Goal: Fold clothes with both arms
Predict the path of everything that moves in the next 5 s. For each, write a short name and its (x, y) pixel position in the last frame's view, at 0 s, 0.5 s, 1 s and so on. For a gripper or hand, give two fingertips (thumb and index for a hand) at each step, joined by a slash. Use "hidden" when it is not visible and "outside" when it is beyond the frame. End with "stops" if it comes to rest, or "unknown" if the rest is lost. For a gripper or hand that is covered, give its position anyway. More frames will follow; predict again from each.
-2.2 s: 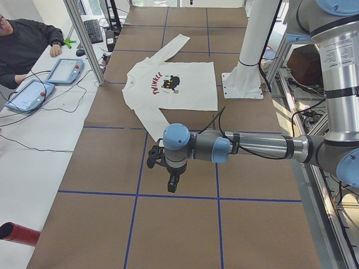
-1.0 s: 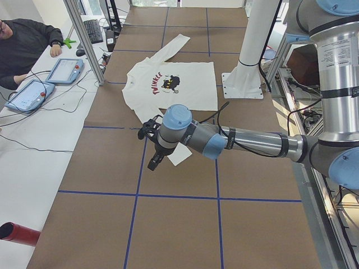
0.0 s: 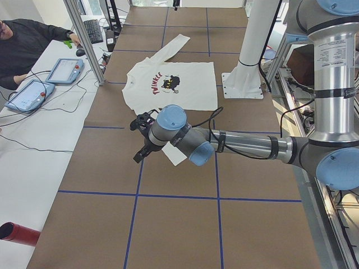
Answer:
robot's right gripper: (176, 12)/(174, 8) (176, 26)/(175, 23) (179, 34)/(178, 31) (180, 37)/(179, 34) (180, 36)/(180, 36) (178, 35)/(178, 35) (173, 32)/(173, 32) (159, 31)/(159, 31) (145, 42)/(145, 42) (146, 71)/(146, 71) (148, 84)/(148, 84)

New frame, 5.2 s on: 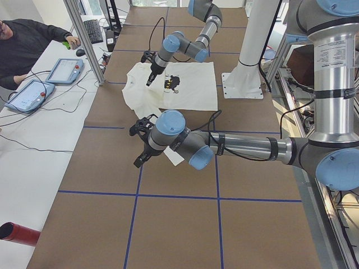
robot's left gripper: (139, 164)/(153, 151) (138, 164)/(153, 151) (136, 155)/(151, 142) (144, 147)/(157, 135) (162, 149)/(173, 138) (175, 155)/(185, 145) (180, 158)/(190, 149) (183, 158)/(191, 151) (185, 158)/(192, 151) (187, 156)/(189, 154) (184, 145)/(185, 145)
robot's right gripper: (148, 86)/(148, 85) (145, 86)/(147, 82) (140, 69)/(145, 61) (143, 42)/(144, 35) (155, 22)/(153, 16) (171, 13)/(169, 9) (178, 11)/(176, 6) stops

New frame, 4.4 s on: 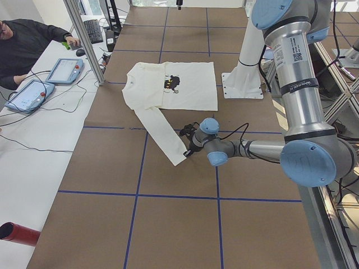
cream long-sleeve shirt: (168, 94) (167, 93) (167, 92) (168, 90) (168, 87) stops
robot's left gripper: (186, 157)/(190, 153) (186, 149)/(187, 148) (165, 125)/(166, 125) (146, 92)/(146, 92) (144, 60)/(144, 60) (162, 55)/(163, 55) (164, 58)/(167, 53) (160, 65)/(166, 56) (157, 80)/(166, 72) (149, 98)/(159, 90) (142, 111)/(155, 104)
robot's right gripper: (179, 10)/(178, 6) (179, 10)/(178, 6) (179, 11)/(177, 6) (179, 11)/(177, 6) (179, 10)/(177, 6) (179, 10)/(177, 6) (179, 10)/(176, 6) (173, 12)/(170, 8) (168, 31)/(166, 26) (165, 54)/(165, 47) (161, 70)/(162, 62)

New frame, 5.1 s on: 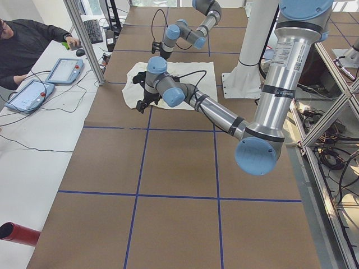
robot's left gripper: (142, 112)/(155, 104) (142, 113)/(155, 105) (142, 113)/(155, 105) (142, 113)/(155, 105) (142, 113)/(156, 105) (142, 112)/(155, 104) (142, 112)/(155, 104) (142, 111)/(155, 104) (143, 111)/(155, 102) (150, 115)/(159, 103) (172, 110)/(176, 97)
robot's right gripper: (161, 72)/(161, 64) (162, 77)/(162, 71) (163, 77)/(163, 72) (163, 75)/(163, 74) (162, 74)/(162, 74) (162, 65)/(162, 65) (160, 59)/(160, 59) (159, 58)/(159, 58) (160, 61)/(159, 55) (175, 56)/(176, 50) (194, 54)/(196, 50)

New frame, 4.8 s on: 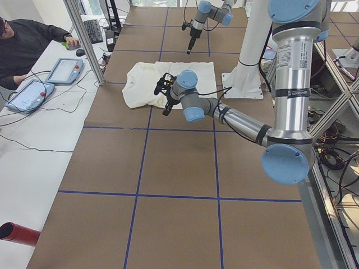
hand on the right: (68, 44)/(73, 46) (68, 44)/(73, 46) (66, 37)/(71, 39) (58, 29)/(61, 29) (45, 19)/(44, 16) (45, 16)/(44, 12) (68, 29)/(73, 26) (70, 37)/(76, 37) (72, 46)/(79, 47) stops
robot's left gripper: (164, 113)/(170, 100) (186, 109)/(188, 96) (203, 109)/(202, 101) (212, 110)/(210, 103) (215, 111)/(214, 104) (216, 112)/(215, 106) (217, 112)/(215, 107) (217, 108)/(217, 108) (217, 108)/(217, 107) (215, 106)/(215, 106) (213, 106)/(213, 105)
robot's right gripper: (188, 55)/(189, 50) (201, 54)/(204, 51) (202, 54)/(205, 51) (202, 54)/(205, 51) (201, 54)/(205, 51) (201, 54)/(204, 51) (201, 54)/(204, 51) (201, 54)/(204, 51) (203, 56)/(206, 52) (209, 58)/(212, 56) (211, 61)/(213, 59)

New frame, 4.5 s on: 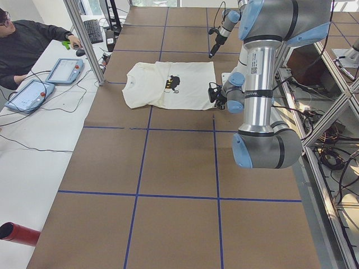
cream long-sleeve shirt: (169, 86) (169, 86) (169, 86) (169, 86) (169, 86) (170, 85) (173, 83) (178, 82) (175, 83) (171, 85) (167, 87)
robot's left gripper: (215, 106)/(215, 106) (213, 106)/(213, 105) (213, 106)/(213, 106) (213, 106)/(213, 106) (213, 107)/(213, 106) (214, 105)/(214, 104) (223, 82)/(223, 82) (218, 71)/(218, 71) (185, 75)/(185, 74) (158, 84)/(158, 84) (146, 97)/(147, 97)
robot's right gripper: (210, 58)/(212, 56) (211, 61)/(213, 59) (212, 65)/(214, 63) (211, 65)/(213, 63) (211, 63)/(211, 63) (210, 60)/(210, 60) (213, 45)/(213, 45) (208, 35)/(208, 35) (185, 40)/(185, 40) (166, 42)/(166, 42) (158, 52)/(158, 52)

